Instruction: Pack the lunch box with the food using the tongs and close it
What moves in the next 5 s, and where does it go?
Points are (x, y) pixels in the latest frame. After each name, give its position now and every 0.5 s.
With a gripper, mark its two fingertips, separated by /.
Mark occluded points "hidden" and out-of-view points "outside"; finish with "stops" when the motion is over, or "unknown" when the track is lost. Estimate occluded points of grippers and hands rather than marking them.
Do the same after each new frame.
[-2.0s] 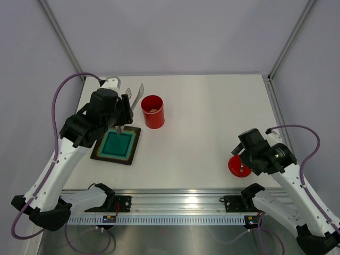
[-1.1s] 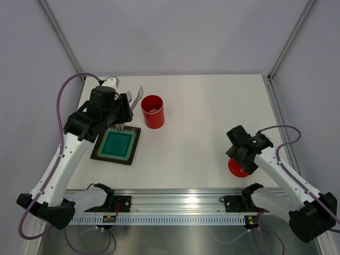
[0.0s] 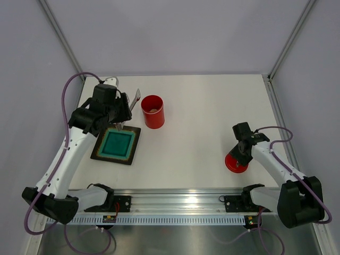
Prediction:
red cylindrical lunch box: (153, 112) (153, 112) (153, 112) (154, 112) (163, 113) (170, 113) (170, 113) (171, 114) (172, 115) (181, 121) (187, 127)
red lid with metal handle: (236, 162) (235, 158) (234, 155) (231, 141) (230, 140) (225, 136) (205, 118) (184, 99) (176, 101) (181, 106) (189, 111)
metal tongs: (127, 109) (127, 107) (128, 108) (135, 108) (142, 112) (148, 115) (150, 116) stops
robot's left gripper: (121, 115)/(131, 114) (123, 113)/(131, 110) (127, 111)/(130, 109) (136, 112)/(139, 110) (152, 118)/(155, 117) (148, 121)/(153, 120) (143, 122)/(154, 121) (144, 107)/(149, 105) (157, 102)/(161, 100) (172, 108)/(175, 106) (176, 117)/(179, 116)
robot's right gripper: (234, 158)/(240, 163) (234, 158)/(237, 160) (234, 154)/(235, 155) (232, 140)/(233, 141) (230, 140)/(231, 141) (228, 140)/(230, 141) (209, 112)/(210, 113) (185, 98)/(186, 98) (176, 100)/(177, 100) (180, 106)/(182, 106) (190, 110)/(191, 110)

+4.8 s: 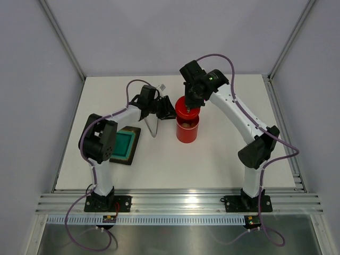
red lid with metal handle: (188, 108) (191, 118) (190, 118) stops
robot's left gripper: (176, 117)/(179, 116) (168, 111)/(172, 110) (162, 109)/(166, 108) (160, 112)/(164, 111) (160, 112)/(164, 111) (159, 112)/(163, 111) (169, 109)/(169, 109) (180, 112)/(180, 112) (179, 116)/(179, 116) (172, 113)/(172, 113) (158, 112)/(158, 112)
robot's right gripper: (188, 108)/(189, 108) (191, 117)/(193, 117) (189, 118)/(191, 118) (188, 119)/(190, 119) (188, 120)/(190, 120) (182, 116)/(195, 116) (197, 108)/(197, 108) (196, 114)/(196, 114) (194, 117)/(194, 117) (186, 108)/(186, 108) (181, 115)/(181, 115)

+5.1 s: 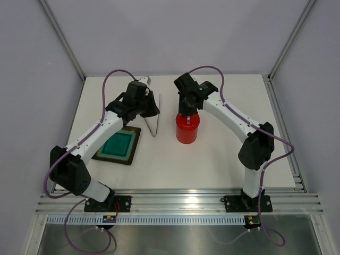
robot's left gripper: (159, 112)/(159, 112) (167, 115)/(167, 115) (176, 111)/(176, 111) (181, 119)/(181, 119) (179, 118)/(179, 118) (179, 121)/(179, 121) (173, 122)/(173, 122) (169, 117)/(169, 117) (178, 106)/(178, 106) (180, 111)/(180, 111) (174, 111)/(174, 111)
robot's right gripper: (183, 116)/(183, 116) (188, 110)/(194, 111) (188, 115)/(192, 115) (189, 115)/(189, 115) (189, 116)/(189, 116) (190, 117)/(190, 117) (187, 115)/(187, 115) (186, 103)/(200, 110) (191, 111)/(191, 111) (188, 117)/(188, 117) (189, 107)/(189, 107)

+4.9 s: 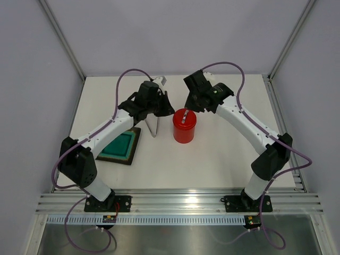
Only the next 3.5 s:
robot's left gripper: (174, 112)/(174, 112) (174, 123)/(174, 123) (168, 123)/(168, 123) (158, 116)/(158, 116) (158, 118)/(158, 118) (158, 118)/(158, 118) (158, 118)/(158, 118) (141, 115)/(157, 114)
robot's right gripper: (189, 107)/(189, 107) (188, 119)/(188, 119) (188, 110)/(188, 110) (182, 111)/(182, 111) (180, 111)/(180, 111) (178, 116)/(178, 116) (179, 113)/(179, 113) (203, 111)/(224, 117)

